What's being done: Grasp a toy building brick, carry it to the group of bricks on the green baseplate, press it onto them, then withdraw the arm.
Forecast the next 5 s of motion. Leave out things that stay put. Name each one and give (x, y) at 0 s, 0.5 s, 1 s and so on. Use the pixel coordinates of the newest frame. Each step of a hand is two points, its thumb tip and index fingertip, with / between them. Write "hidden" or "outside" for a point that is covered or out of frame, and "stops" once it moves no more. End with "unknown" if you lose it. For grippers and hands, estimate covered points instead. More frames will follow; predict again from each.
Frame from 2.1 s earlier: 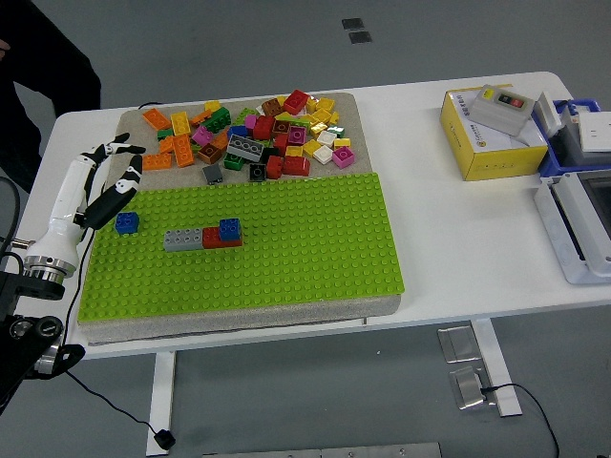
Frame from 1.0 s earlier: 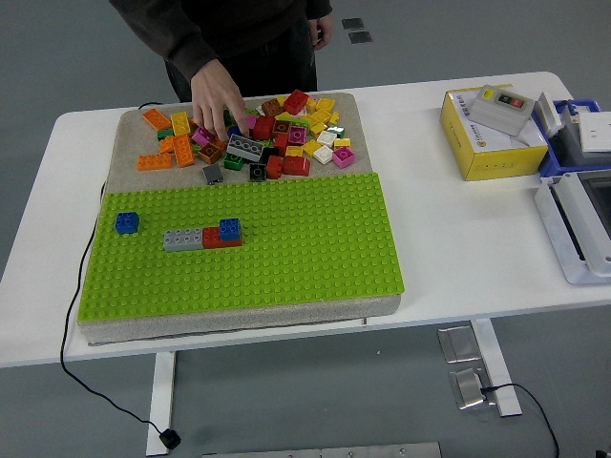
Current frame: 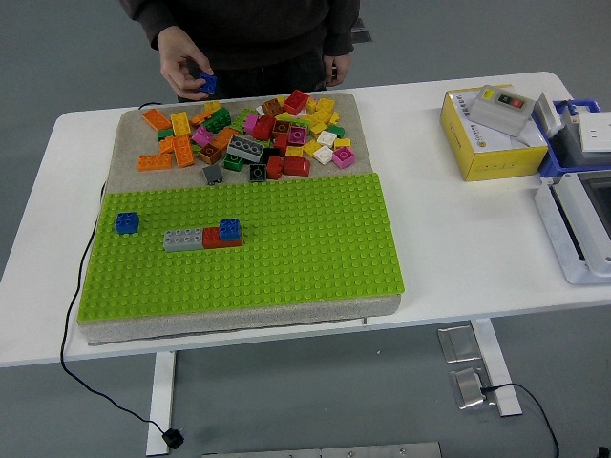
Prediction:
blue square building brick: (207, 83) (179, 75) (141, 92) (145, 94) (142, 98) (138, 103) (137, 107) stops
left robot hand: outside (44, 132)/(36, 96) (124, 211)/(132, 174) (138, 242)/(149, 206) (134, 232)/(143, 198) (127, 234)/(134, 202) (126, 235)/(130, 205) (127, 234)/(130, 206) (129, 232)/(131, 206) (127, 235)/(127, 211) (126, 236)/(125, 213)
human hand on the left: (211, 73)/(203, 83) (181, 68)/(182, 80) (148, 83)/(135, 97) (150, 86)/(138, 101) (147, 90)/(136, 105) (143, 95)/(132, 110) (142, 99)/(131, 114) stops

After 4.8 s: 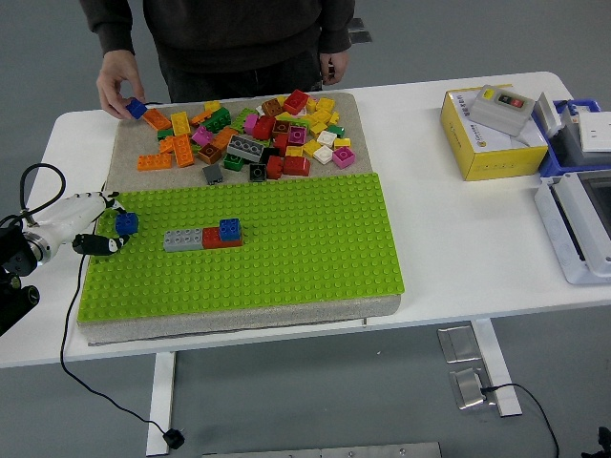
blue square building brick: (127, 222) (127, 222) (128, 222) (125, 221) (112, 230) (171, 207) (182, 222) (197, 225) (207, 229) (211, 231) (212, 231)
blue square building brick: (136, 108) (134, 108) (131, 107) (125, 115) (99, 151) (99, 194) hidden (115, 221) (120, 226) stops
left robot hand: (127, 238)/(125, 214) (124, 234)/(124, 212) (125, 233)/(125, 212) (122, 232)/(123, 211) (108, 241)/(108, 219) (169, 219)/(168, 198) (180, 234)/(180, 212) (196, 236)/(195, 214) (206, 240)/(205, 219) (210, 242)/(209, 220) (211, 243)/(211, 220)
human hand on the left: (141, 100)/(129, 115) (139, 99)/(126, 115) (137, 99)/(124, 115) (131, 107)/(118, 123) (106, 143)/(91, 158) (106, 185)/(91, 200) (117, 199)/(100, 219) (117, 210)/(103, 226) (120, 194)/(103, 206) (146, 173)/(130, 197) (154, 170)/(136, 196)
human hand on the right: (326, 78)/(326, 84) (326, 78)/(326, 84) (325, 79)/(325, 85) (325, 79)/(326, 84) (323, 71)/(324, 75) (311, 52)/(313, 57) (310, 51)/(312, 55) (310, 51)/(312, 55) (311, 53)/(312, 58) (317, 63)/(318, 68) (323, 70)/(324, 74)

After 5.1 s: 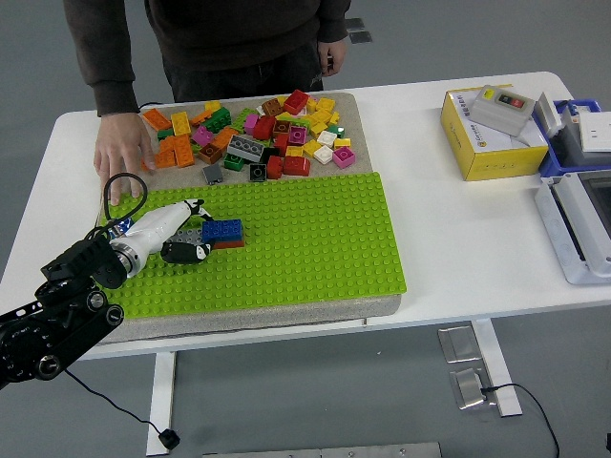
left robot hand: (211, 243)/(211, 220) (212, 245)/(211, 221) (211, 244)/(210, 221) (210, 242)/(213, 215) (208, 240)/(211, 215) (206, 241)/(209, 217) (203, 243)/(205, 219) (200, 241)/(202, 217) (180, 227)/(182, 202) (188, 206)/(187, 197) (205, 199)/(201, 202)

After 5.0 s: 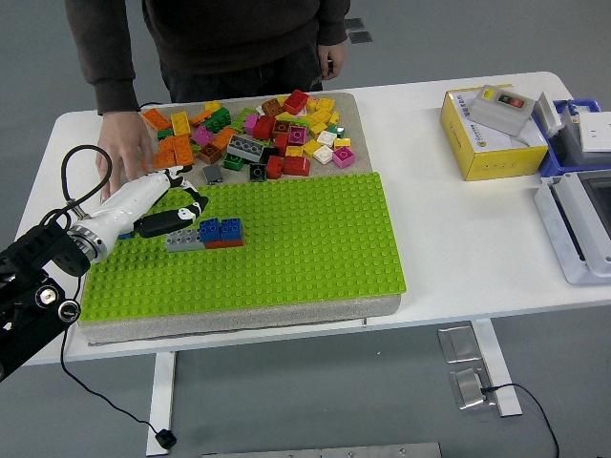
left robot hand: (205, 199)/(201, 202) (205, 213)/(202, 217) (208, 223)/(204, 225) (214, 223)/(210, 227) (215, 224)/(212, 229) (214, 225)/(211, 230) (207, 214)/(204, 219) (178, 199)/(179, 201) (128, 199)/(136, 199) (139, 211)/(134, 188) (147, 212)/(141, 188)
human hand on the left: (151, 172)/(136, 196) (151, 172)/(136, 196) (151, 172)/(136, 196) (151, 172)/(136, 196) (151, 172)/(136, 196) (151, 172)/(136, 196) (146, 161)/(128, 184) (133, 127)/(113, 145) (113, 83)/(104, 94) outside outside

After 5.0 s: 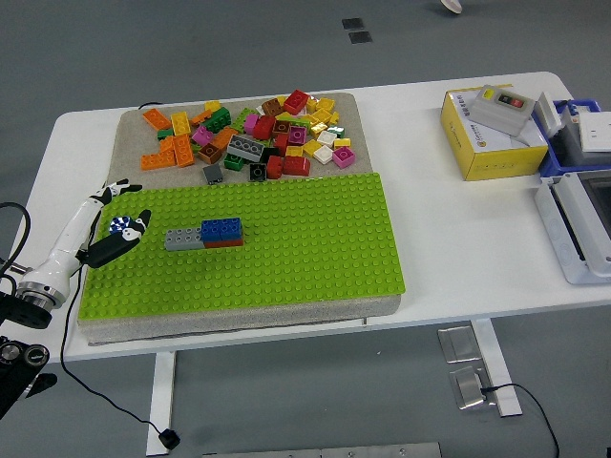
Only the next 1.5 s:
left robot hand: (147, 212)/(141, 188) (160, 217)/(155, 192) (166, 223)/(160, 199) (171, 223)/(166, 200)

